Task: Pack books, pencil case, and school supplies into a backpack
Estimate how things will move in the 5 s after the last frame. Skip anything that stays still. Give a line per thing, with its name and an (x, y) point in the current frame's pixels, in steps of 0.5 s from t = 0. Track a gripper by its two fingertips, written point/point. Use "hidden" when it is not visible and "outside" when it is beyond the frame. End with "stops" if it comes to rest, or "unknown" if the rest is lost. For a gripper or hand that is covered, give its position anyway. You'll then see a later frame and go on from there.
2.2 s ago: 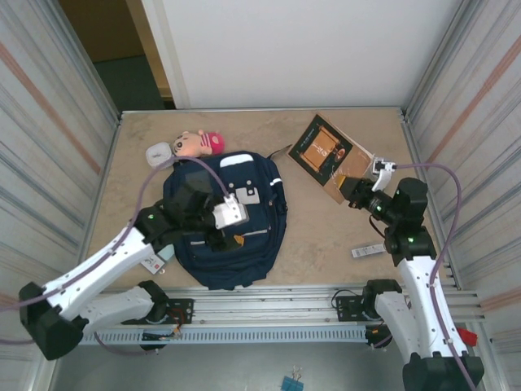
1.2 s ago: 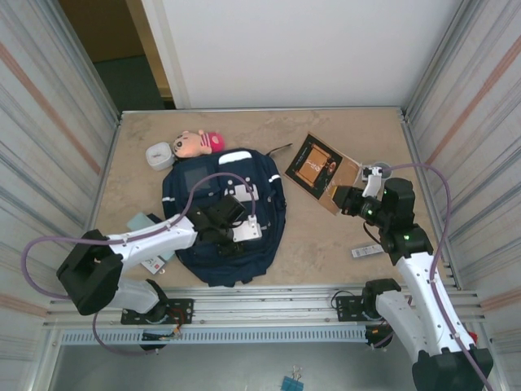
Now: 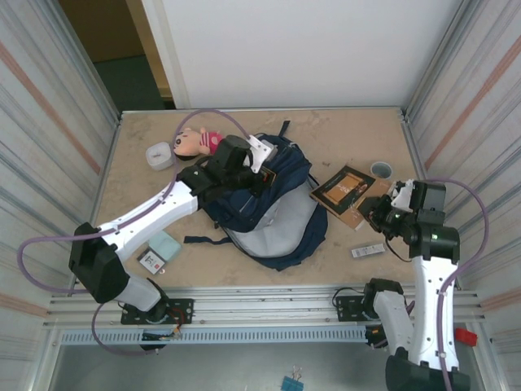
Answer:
navy blue backpack: (267, 201) (267, 201) (267, 201) (267, 201) (268, 200) (267, 201) (267, 201) (267, 201) (267, 200) (267, 198) (271, 187)
robot's left gripper: (272, 174)/(273, 174) (273, 167)/(274, 167) (277, 166)/(278, 167) (279, 165)/(279, 165) (275, 163)/(276, 164) (277, 173)/(277, 173) (296, 212)/(302, 219) (276, 173)/(295, 187) (221, 200)/(242, 203) (211, 207)/(231, 205) (219, 208)/(235, 209)
robot's right gripper: (360, 207)/(362, 209) (315, 214)/(317, 216) (290, 200)/(292, 202) (274, 189)/(275, 192) (279, 190)/(289, 202) (316, 198)/(327, 209) (327, 204)/(342, 212) (302, 210)/(326, 205) (271, 264)/(286, 239) (283, 255)/(287, 245) (291, 220)/(292, 219)

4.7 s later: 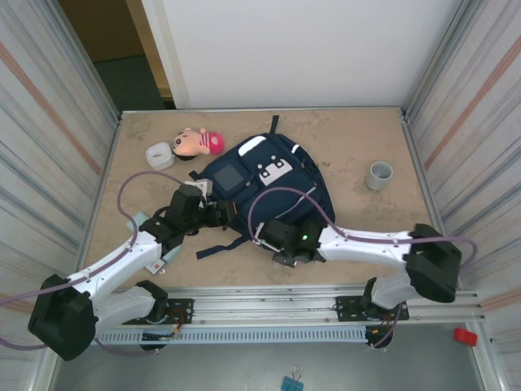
navy blue backpack: (268, 194) (273, 182) (273, 182) (270, 181) (264, 176) (269, 181) (278, 188) (270, 188) (263, 189) (261, 192) (262, 194)
robot's left gripper: (213, 208)/(232, 207) (223, 206)/(237, 209) (234, 207)/(242, 210) (242, 208)/(242, 208) (274, 220)/(274, 221) (242, 197)/(253, 220) (240, 190)/(247, 220) (254, 208)/(254, 210) (257, 222)/(257, 224) (264, 222)/(265, 223) (267, 221)/(268, 222)
robot's right gripper: (284, 244)/(285, 244) (295, 212)/(296, 211) (295, 214)/(295, 213) (291, 214)/(292, 213) (282, 208)/(283, 207) (298, 215)/(298, 213) (308, 226)/(308, 225) (313, 215)/(313, 214) (314, 201)/(324, 188) (308, 202)/(325, 196) (291, 213)/(304, 211)

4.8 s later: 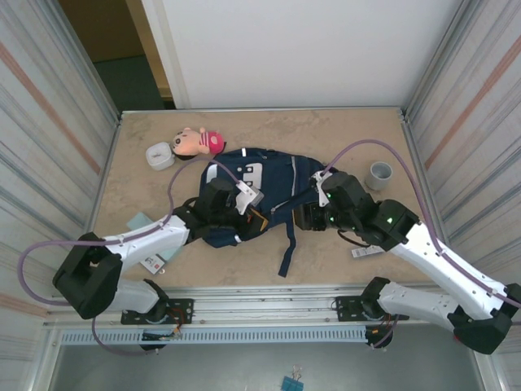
navy blue backpack: (260, 194) (265, 194) (267, 195) (267, 195) (265, 195) (262, 196) (260, 196) (260, 196) (258, 200) (256, 203) (254, 206)
robot's left gripper: (265, 220)/(266, 221) (269, 220)/(270, 221) (270, 220)/(271, 221) (270, 219)/(271, 220) (269, 220)/(270, 221) (269, 221)/(270, 222) (266, 224)/(267, 225) (264, 222)/(265, 223) (263, 213)/(272, 232) (301, 225)/(303, 232) (292, 233)/(292, 234)
robot's right gripper: (298, 212)/(313, 209) (278, 217)/(291, 216) (274, 211)/(282, 210) (283, 207)/(288, 206) (286, 208)/(289, 207) (314, 199)/(317, 199) (313, 205)/(320, 205) (332, 203)/(334, 203) (322, 213)/(323, 213) (313, 221)/(314, 221) (329, 208)/(330, 208)

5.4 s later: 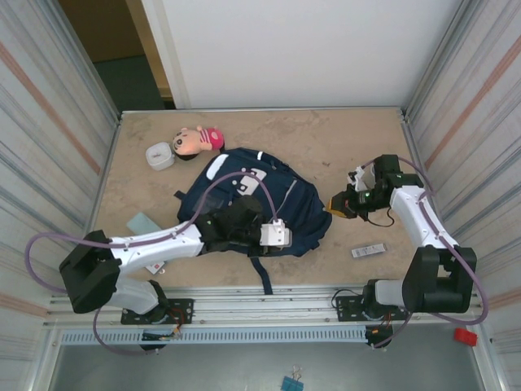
navy blue backpack: (253, 204) (261, 208) (263, 210) (273, 206) (275, 204) (274, 203) (271, 202) (266, 204) stops
robot's left gripper: (284, 241)/(283, 244) (254, 219)/(268, 237) (213, 233)/(235, 233) (232, 191)/(253, 191) (273, 201)/(286, 221) (296, 240)/(296, 242) (285, 238)/(285, 240) (271, 244)/(271, 246) stops
robot's right gripper: (330, 209)/(331, 210) (334, 205)/(335, 206) (334, 215)/(335, 216) (316, 237)/(317, 238) (309, 236)/(310, 237) (315, 230)/(316, 230) (317, 225)/(321, 229) (308, 227)/(318, 230) (293, 234)/(303, 234) (290, 237)/(304, 235) (298, 216)/(310, 220)

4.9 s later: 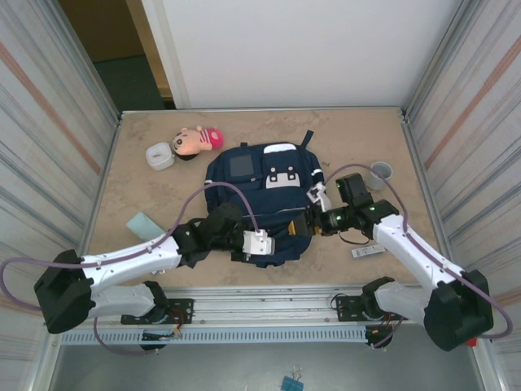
navy blue backpack: (264, 202) (264, 202) (264, 202) (263, 200) (262, 197) (262, 198) (261, 199) (261, 200) (261, 201) (261, 202) (249, 207)
robot's left gripper: (269, 241)/(268, 245) (268, 239)/(268, 243) (269, 239)/(269, 243) (270, 238)/(269, 250) (267, 218)/(274, 244) (273, 222)/(274, 223) (263, 226)/(263, 227) (270, 225)/(271, 226) (271, 220)/(272, 221) (266, 225)/(267, 226) (255, 228)/(255, 229)
robot's right gripper: (291, 228)/(303, 229) (301, 211)/(314, 226) (302, 210)/(314, 230) (306, 212)/(307, 212) (299, 194)/(300, 194) (300, 195)/(301, 197) (304, 217)/(314, 219) (276, 230)/(287, 228) (288, 220)/(289, 219) (308, 216)/(309, 216) (314, 202)/(315, 203)

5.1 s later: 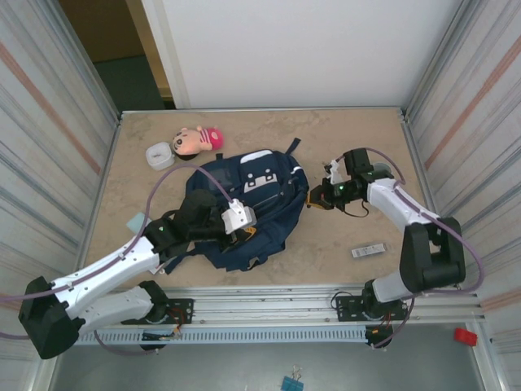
navy blue backpack: (246, 209) (260, 208) (255, 212) (262, 211) (259, 209) (257, 206) (254, 204) (258, 206) (262, 208) (268, 205) (269, 204)
robot's left gripper: (254, 228)/(254, 229) (255, 202)/(264, 225) (286, 205)/(295, 222) (277, 225)/(278, 226) (275, 208)/(289, 234) (292, 212)/(293, 214) (284, 216)/(285, 218) (250, 188)/(269, 204) (228, 213)/(249, 217) (239, 200)/(259, 209) (273, 207)/(277, 233)
robot's right gripper: (311, 201)/(311, 201) (313, 191)/(313, 191) (306, 199)/(306, 199) (317, 199)/(318, 199) (311, 196)/(312, 196) (306, 204)/(306, 204) (305, 202)/(306, 202) (317, 188)/(334, 194) (297, 213)/(312, 221) (307, 177)/(321, 185) (317, 191)/(331, 198)

